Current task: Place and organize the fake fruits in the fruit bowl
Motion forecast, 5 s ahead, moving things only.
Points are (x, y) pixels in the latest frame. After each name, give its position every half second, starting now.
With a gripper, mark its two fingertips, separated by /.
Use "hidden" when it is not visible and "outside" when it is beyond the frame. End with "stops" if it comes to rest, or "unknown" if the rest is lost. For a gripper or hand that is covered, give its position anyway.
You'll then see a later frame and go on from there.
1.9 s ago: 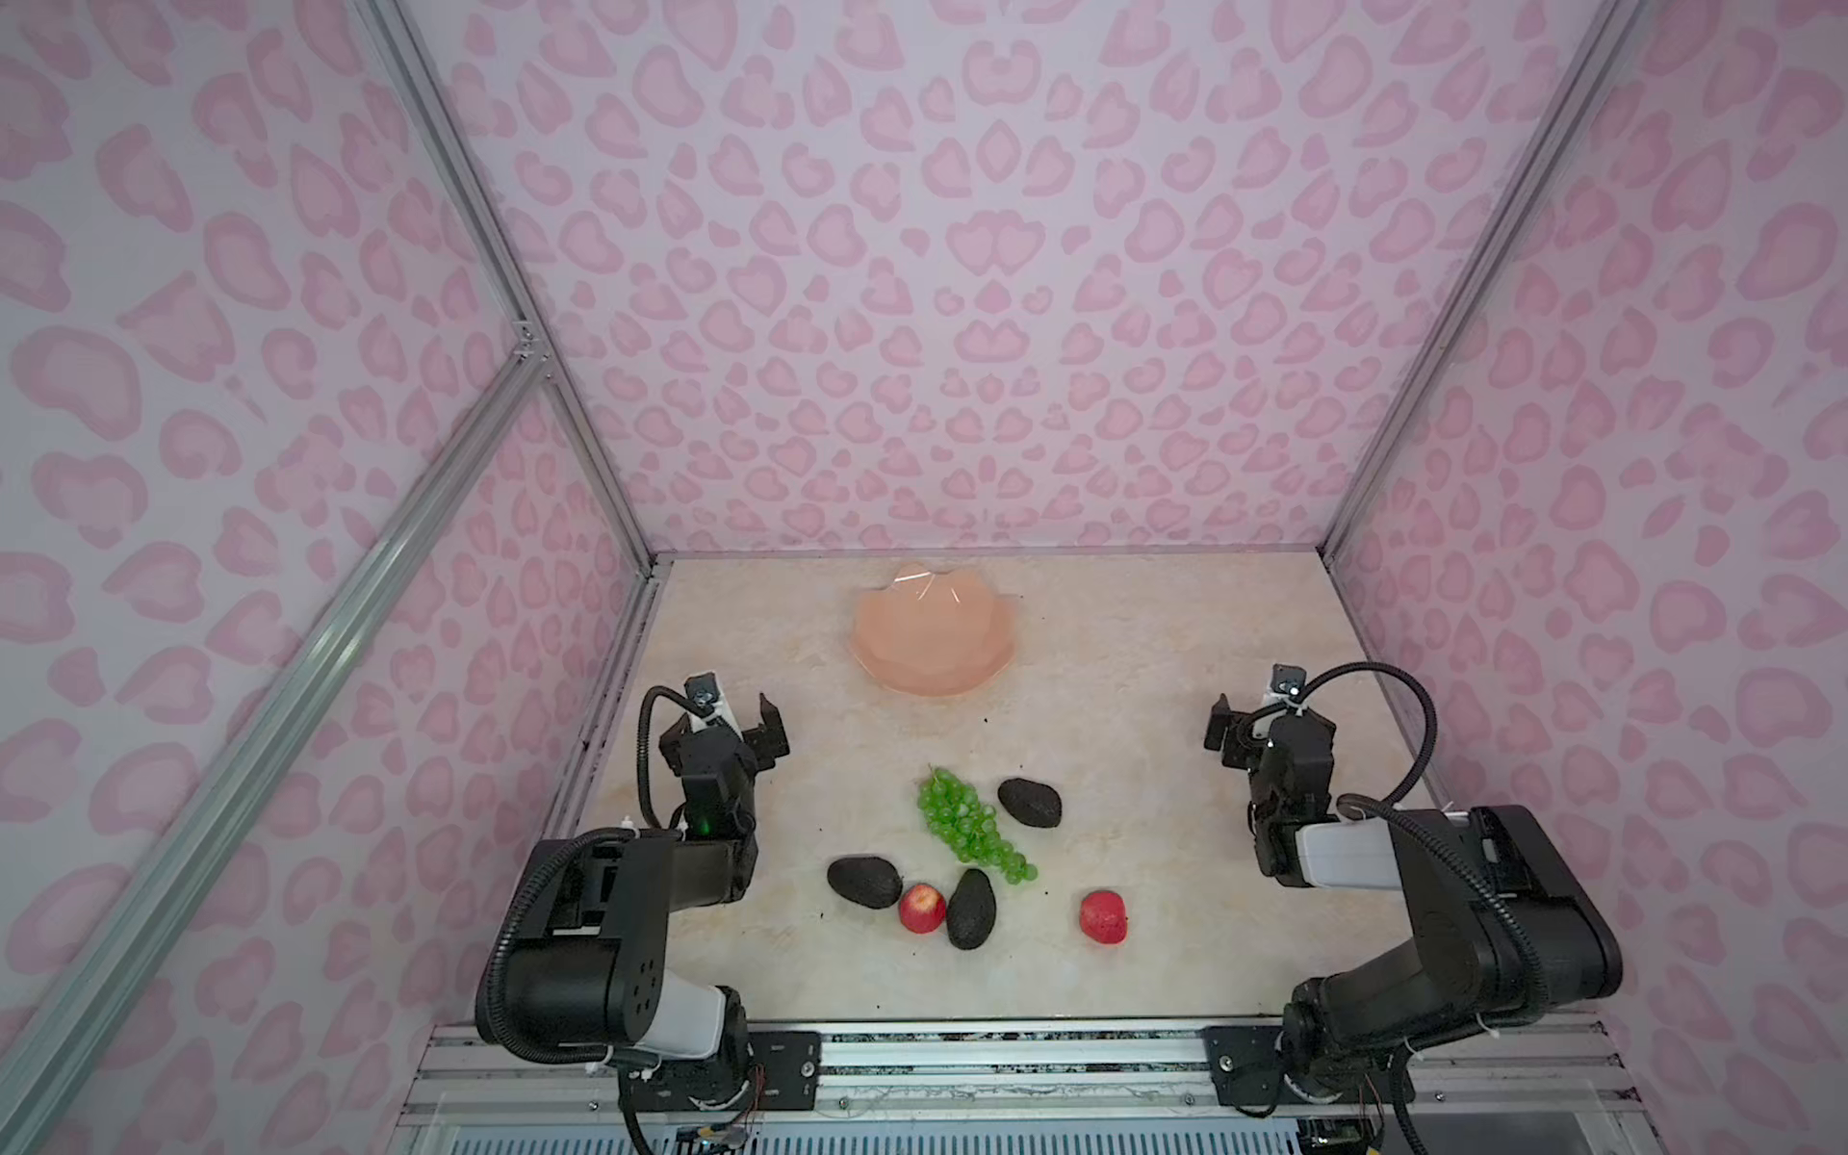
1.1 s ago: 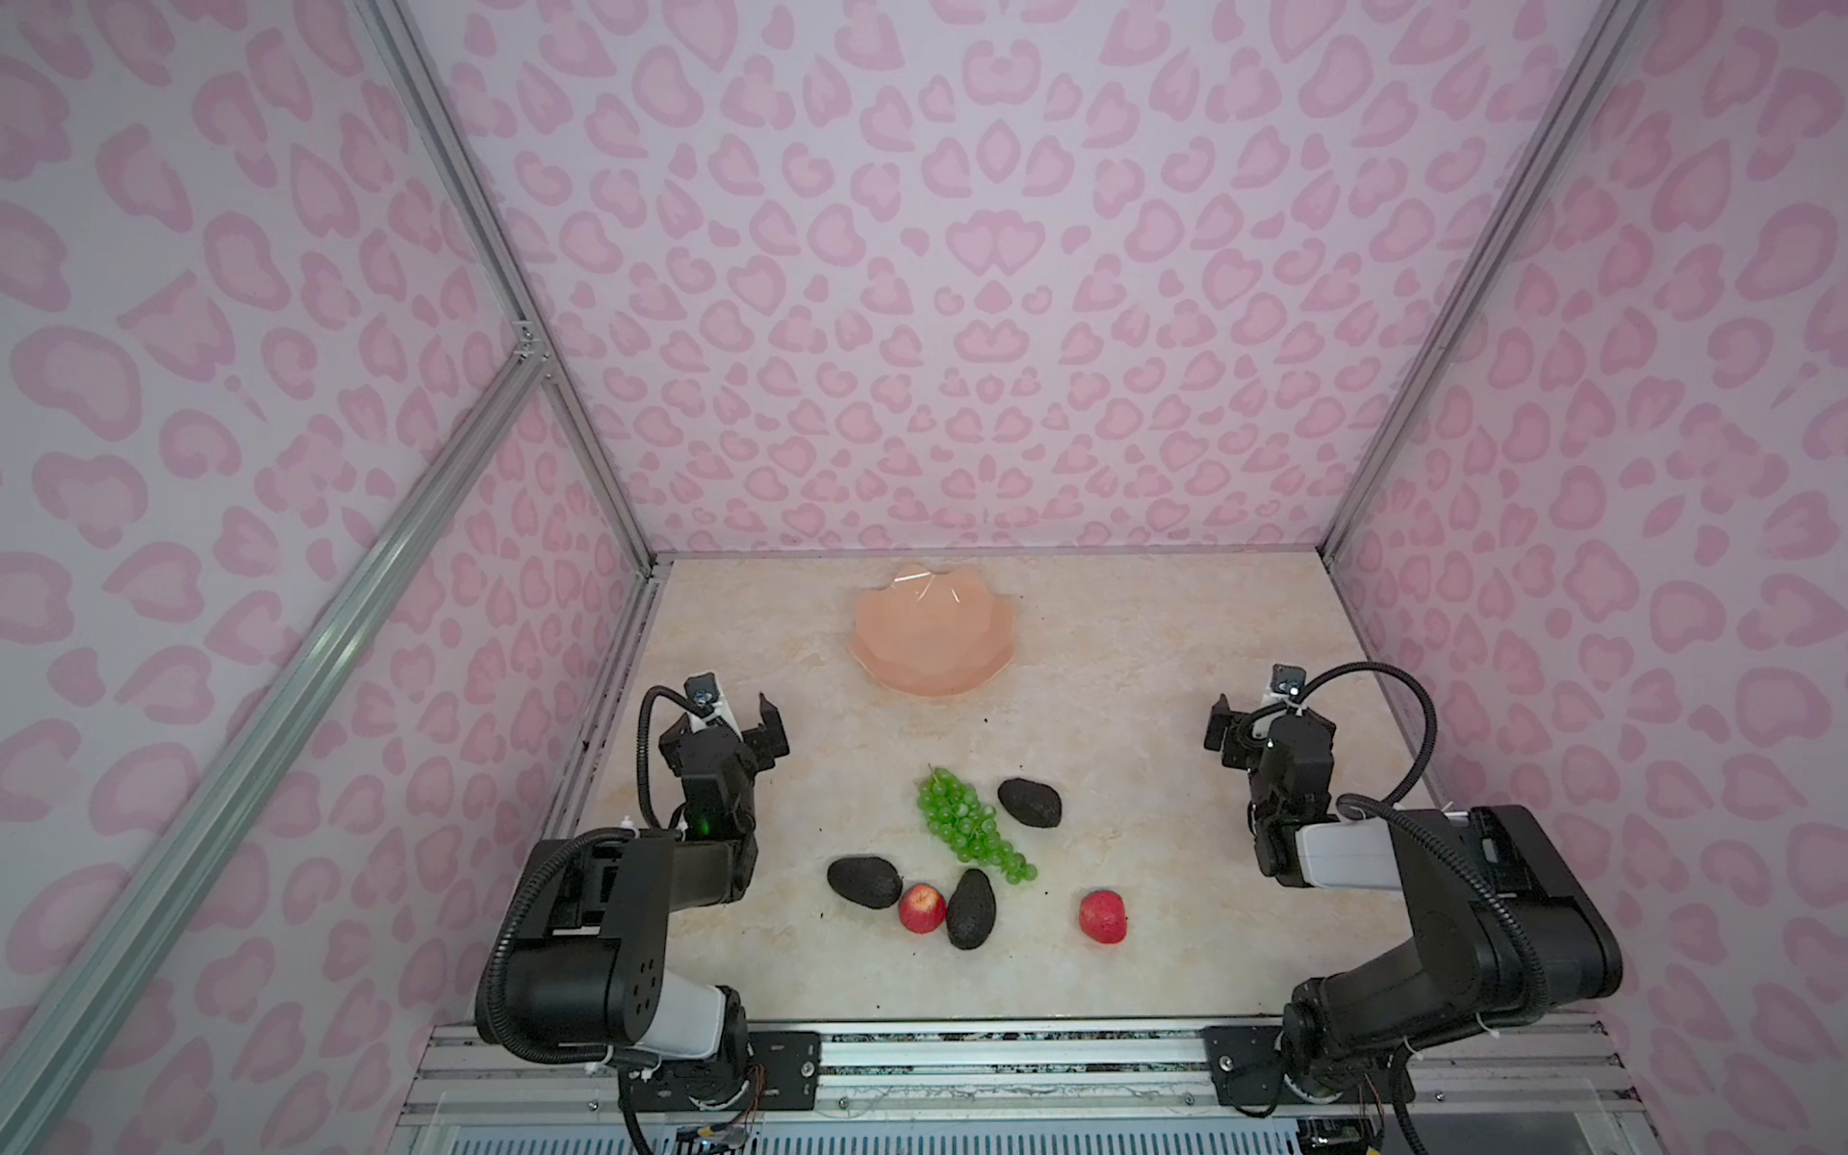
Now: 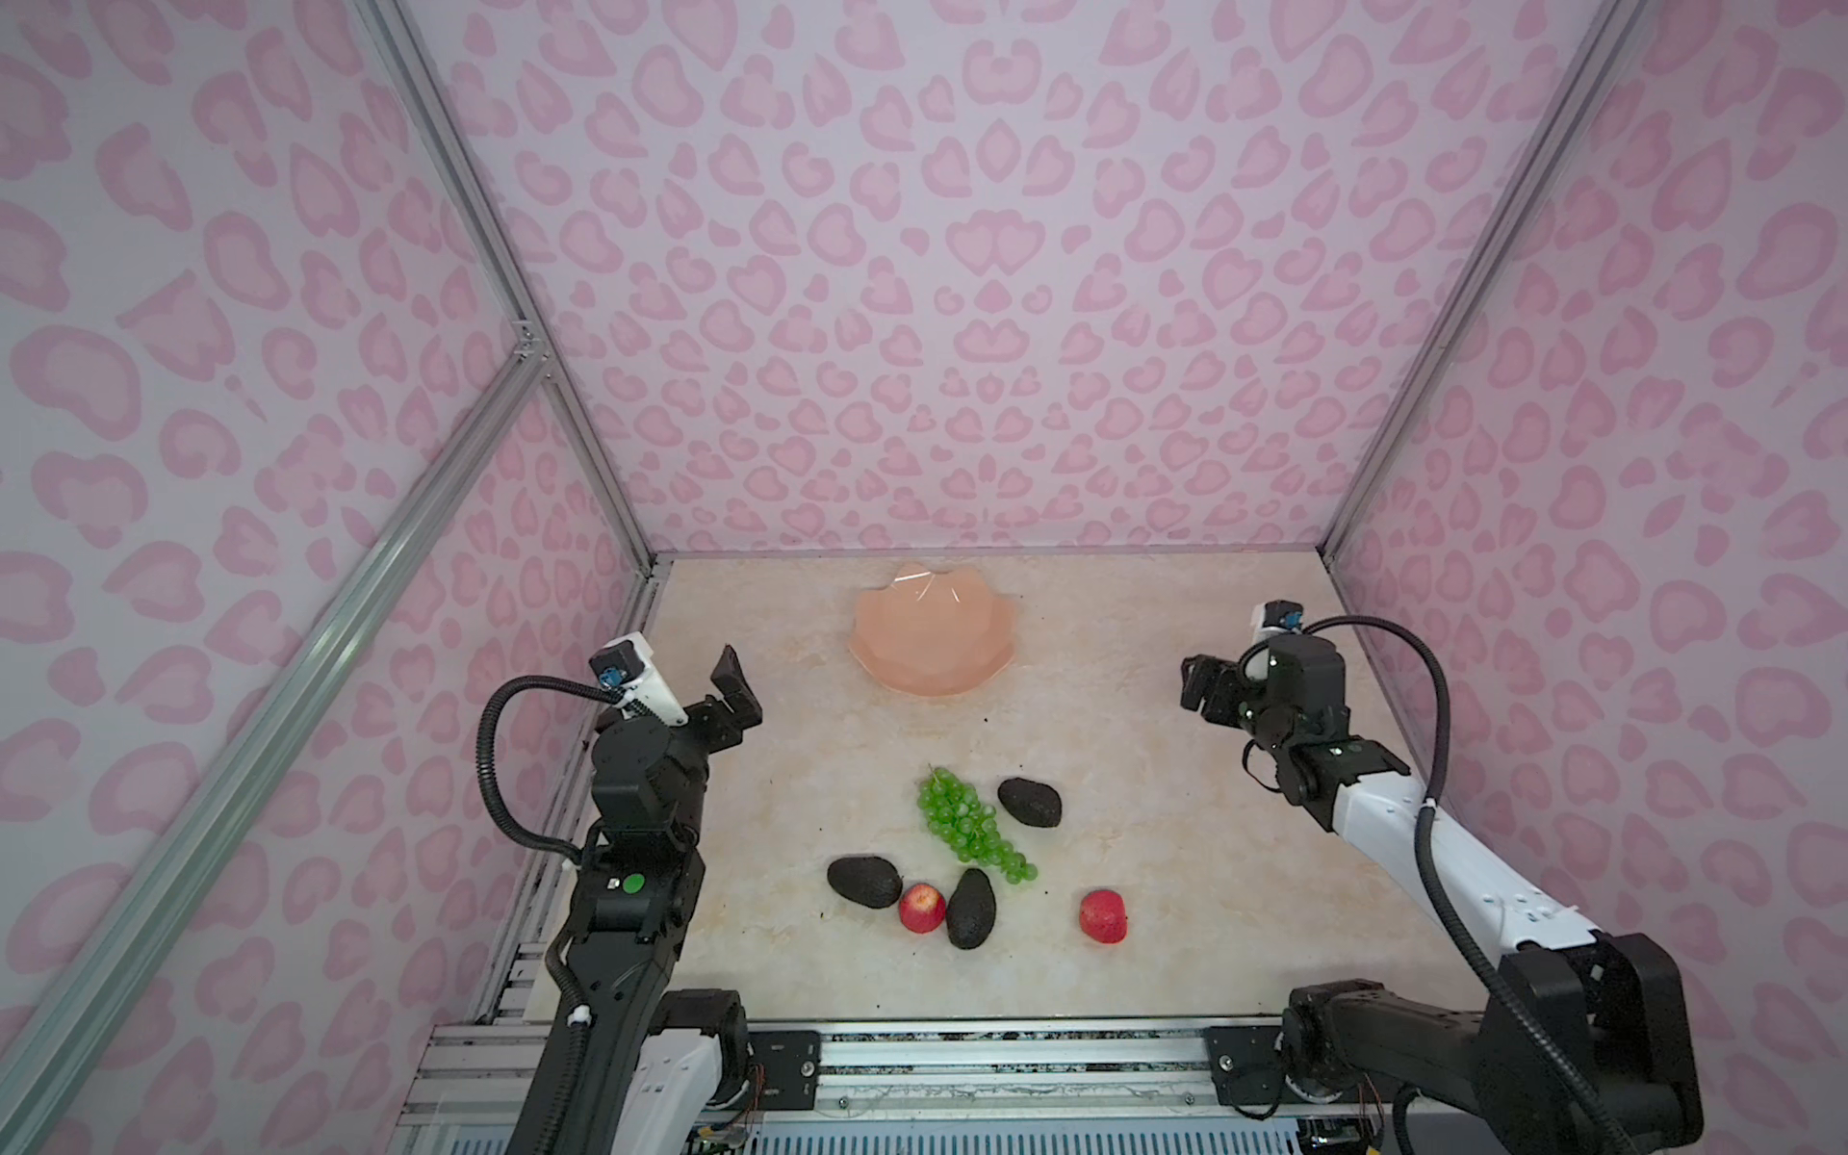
red apple: (1103, 915) (1103, 915) (1103, 920) hidden hidden (950, 653) stops
dark avocado: (863, 881) (863, 881) (863, 881) (863, 881) (863, 881) (863, 881) (863, 881) (866, 881) (878, 858) (866, 685) (892, 607)
robot's left gripper: (649, 679)/(730, 651) (667, 761)/(742, 727) (675, 775)/(745, 738) (675, 781)/(745, 743) (712, 824)/(773, 779) (762, 866)/(816, 822) (800, 886)/(856, 847) (831, 878)/(890, 845) (859, 851)/(887, 837) (852, 679)/(879, 670) (879, 604)/(904, 600)
robot's right gripper: (1183, 664)/(1247, 678) (1092, 876)/(1158, 872) (1089, 904)/(1132, 908) (1055, 812)/(1086, 814) (945, 620)/(973, 617) (934, 638)/(961, 632) (934, 570)/(991, 560) (1043, 681)/(1112, 672) (1094, 756)/(1163, 752) (1072, 784)/(1137, 776) (1041, 798)/(1103, 781)

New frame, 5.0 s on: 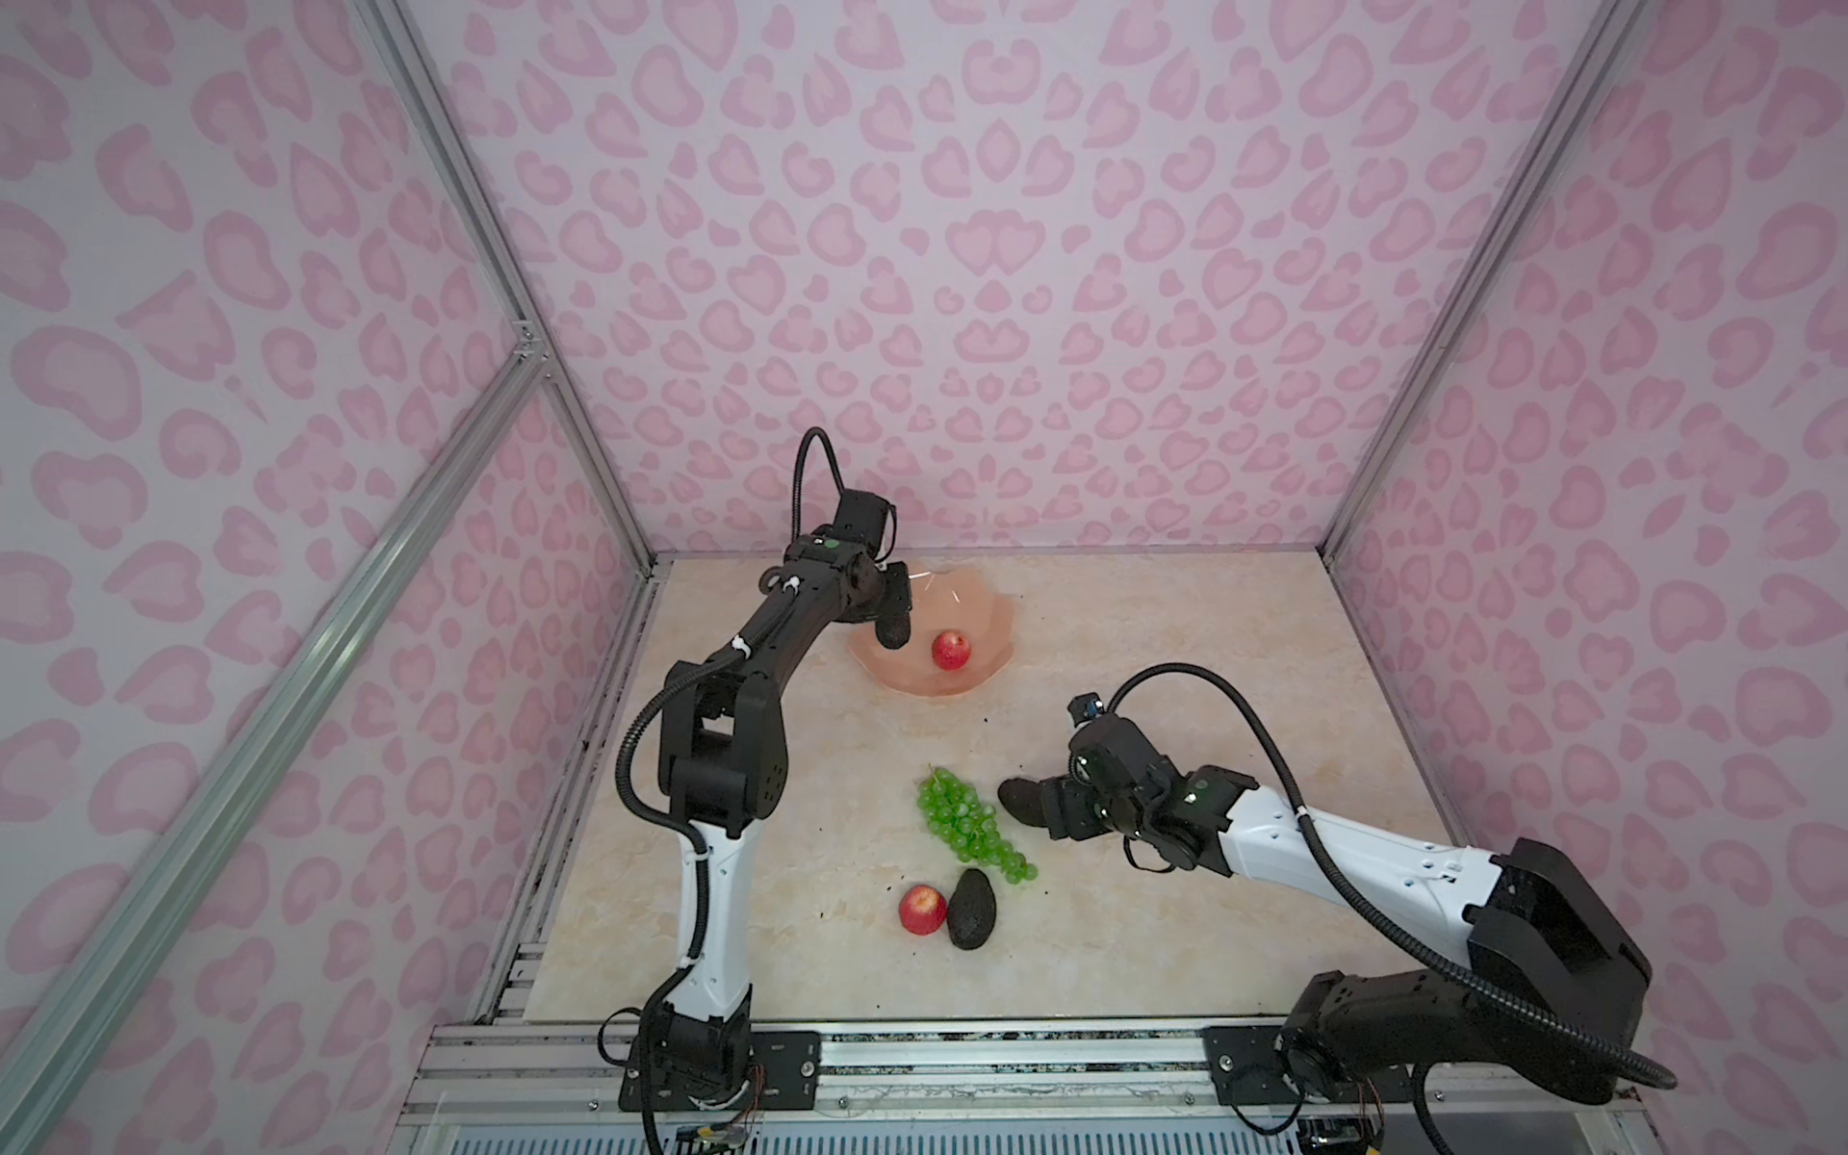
dark avocado: (892, 606) (928, 626) (933, 632) (930, 632) (930, 632) hidden hidden (935, 621) stops
dark avocado: (1031, 803) (1031, 803) (1031, 803) (1026, 777) (980, 702) (925, 656) stops
robot's left gripper: (879, 604)/(904, 600) (878, 619)/(920, 610) (835, 668)/(881, 654) (726, 707)/(790, 685) (749, 741)/(809, 722) (788, 789)/(842, 776) (808, 834)/(855, 817) (848, 869)/(899, 859) (883, 898)/(938, 898) (887, 905)/(935, 905) (883, 843)/(919, 840)
robot's right gripper: (1041, 798)/(1103, 781) (1022, 811)/(1080, 786) (1013, 811)/(1059, 785) (1012, 790)/(1038, 775) (959, 695)/(988, 682) (912, 652)/(938, 640) (898, 666)/(931, 650) (917, 617)/(974, 596) (1048, 704)/(1117, 697) (1081, 704)/(1150, 705) (1089, 707)/(1158, 710)

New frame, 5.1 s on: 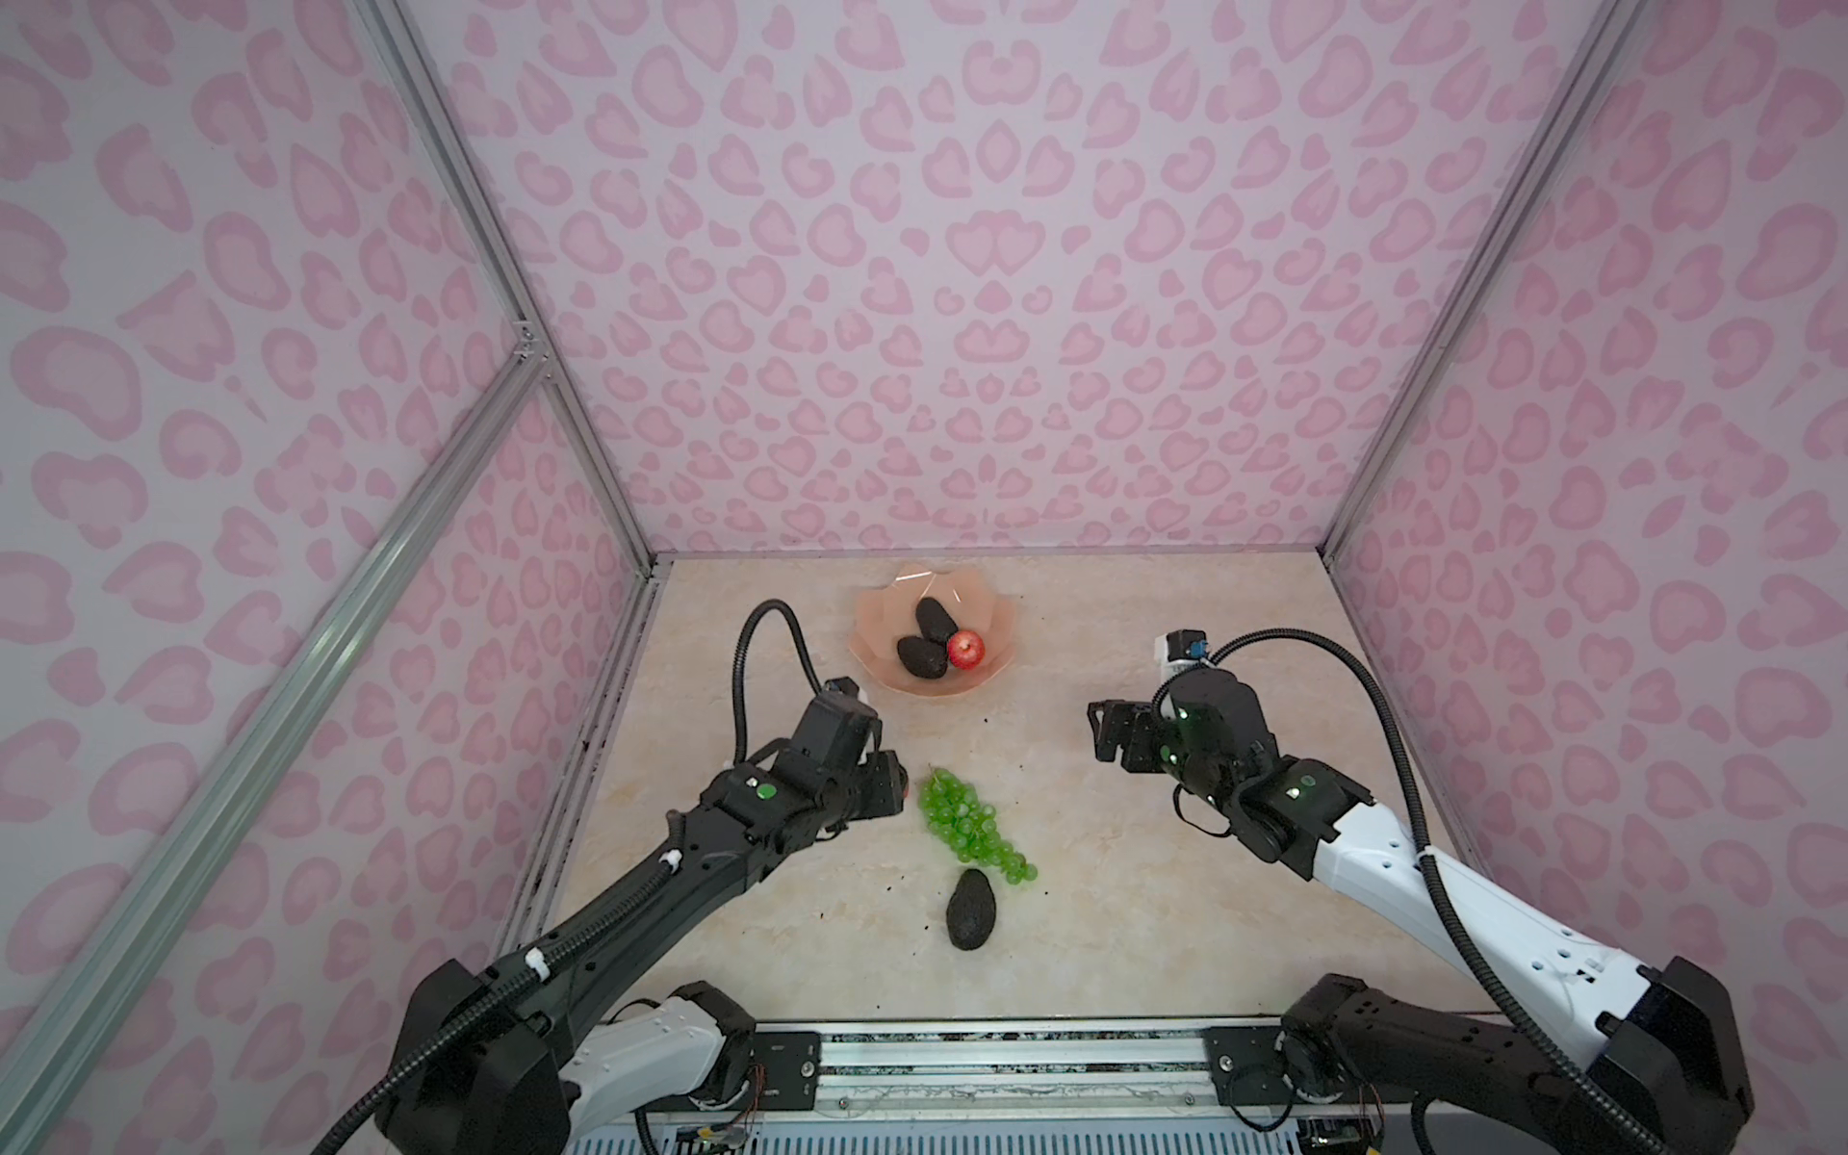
dark avocado: (970, 910) (970, 910) (970, 910) (970, 910) (970, 910) (970, 910) (969, 900) (978, 852) (1028, 661) (988, 621) (973, 618)
robot's left gripper: (869, 780)/(904, 775) (870, 601)/(901, 596) (883, 601)/(912, 597) (880, 610)/(921, 604) (856, 647)/(903, 636) (784, 570)/(846, 556) (737, 643)/(803, 629) (725, 728)/(790, 711) (744, 769)/(804, 751) (765, 781)/(823, 771) (765, 782)/(824, 773)
robot's right gripper: (1091, 709)/(1160, 712) (1104, 737)/(1172, 742) (1115, 737)/(1184, 743) (1116, 737)/(1185, 744) (1036, 803)/(1102, 794) (959, 860)/(1024, 850) (943, 906)/(997, 899) (954, 862)/(986, 858) (1010, 659)/(1043, 658) (973, 625)/(1002, 619) (959, 624)/(994, 611)

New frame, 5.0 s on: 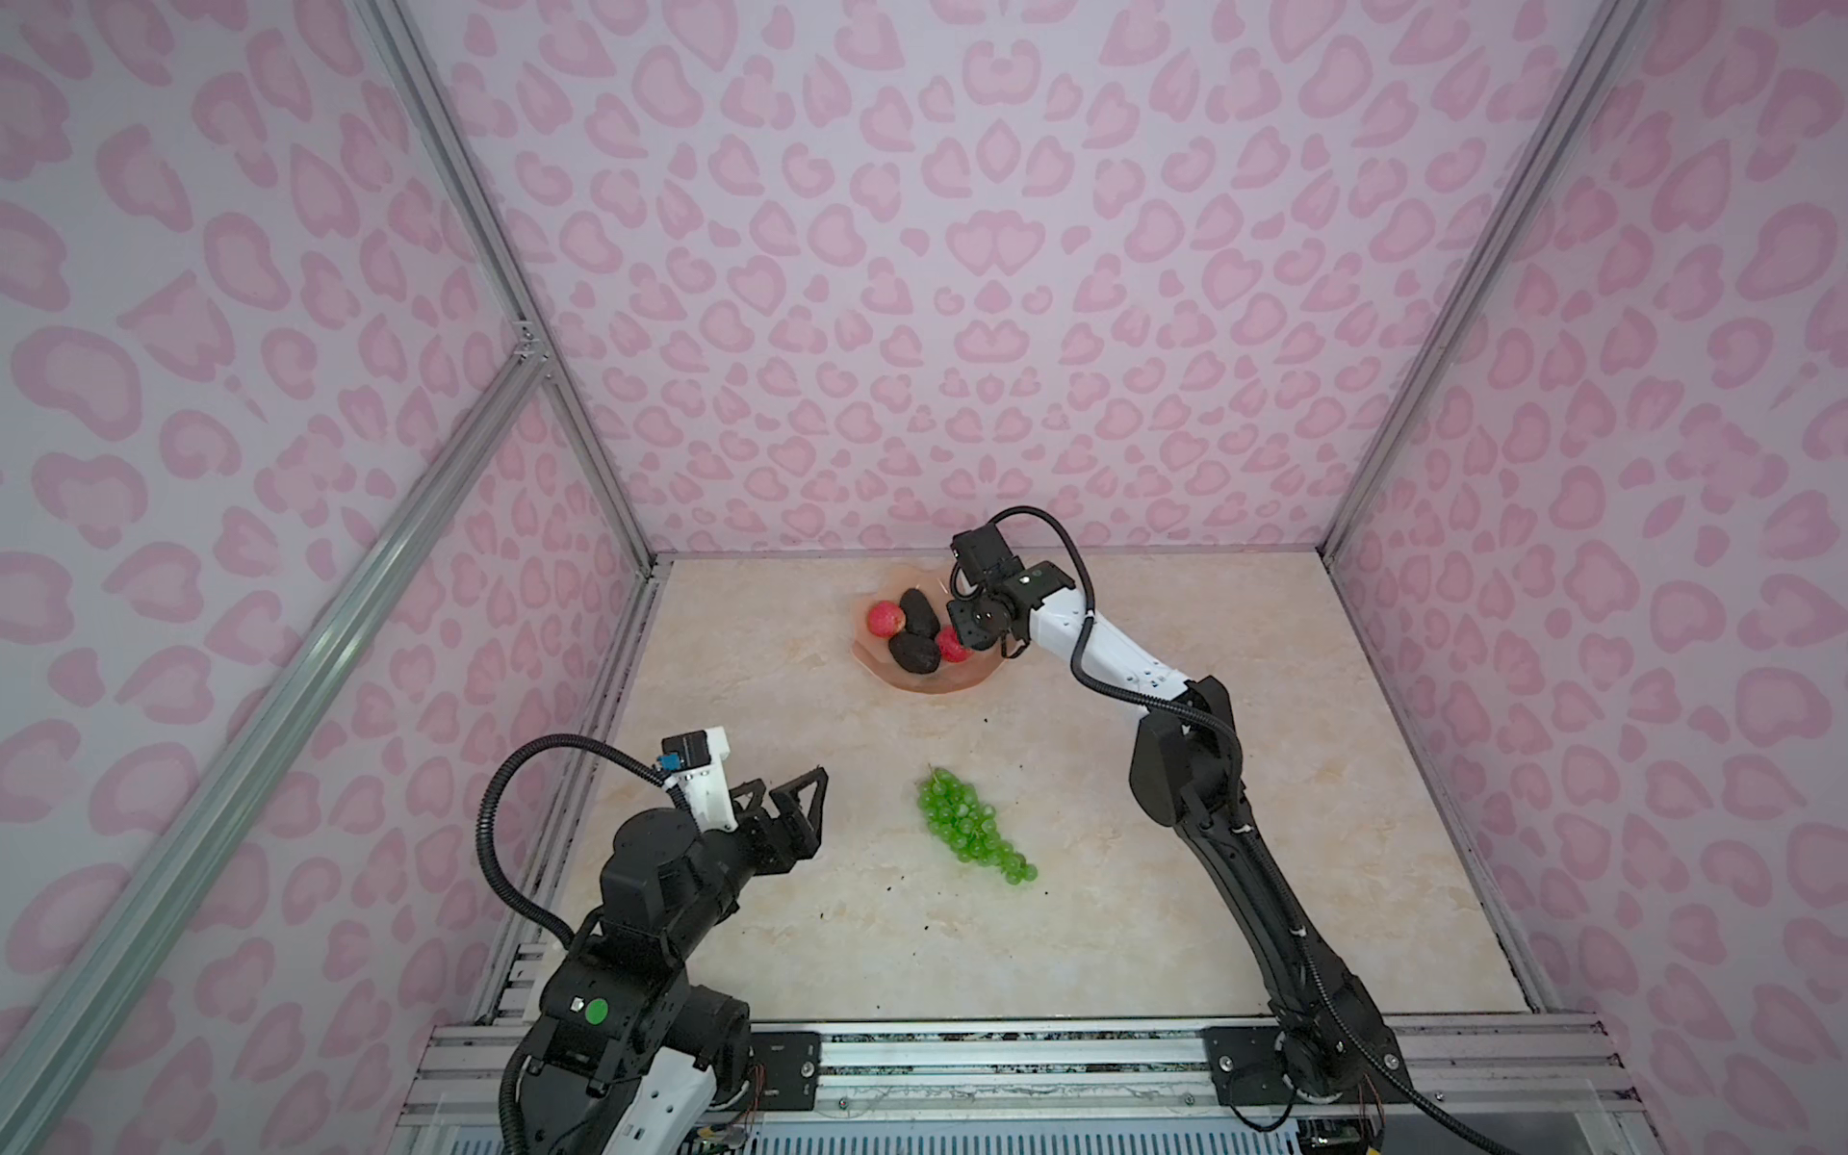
green grape bunch: (973, 823) (973, 823) (973, 823) (971, 823) (959, 803) (943, 743) (938, 626) stops
robot's left gripper: (765, 782)/(824, 773) (762, 777)/(823, 769) (762, 773)/(823, 767) (762, 773)/(823, 767) (764, 771)/(825, 768) (762, 767)/(824, 765) (764, 766)/(827, 765) (747, 755)/(815, 755) (721, 716)/(802, 703) (668, 758)/(742, 732) (684, 721)/(756, 702)
robot's right gripper: (959, 624)/(994, 611) (961, 589)/(1014, 571) (975, 821)/(1024, 782) (955, 845)/(1004, 813) (942, 829)/(969, 816) (909, 728)/(927, 721) (919, 616)/(935, 612) (894, 610)/(943, 597) (1005, 620)/(1076, 602) (1216, 726)/(1299, 737) (1216, 717)/(1295, 723)

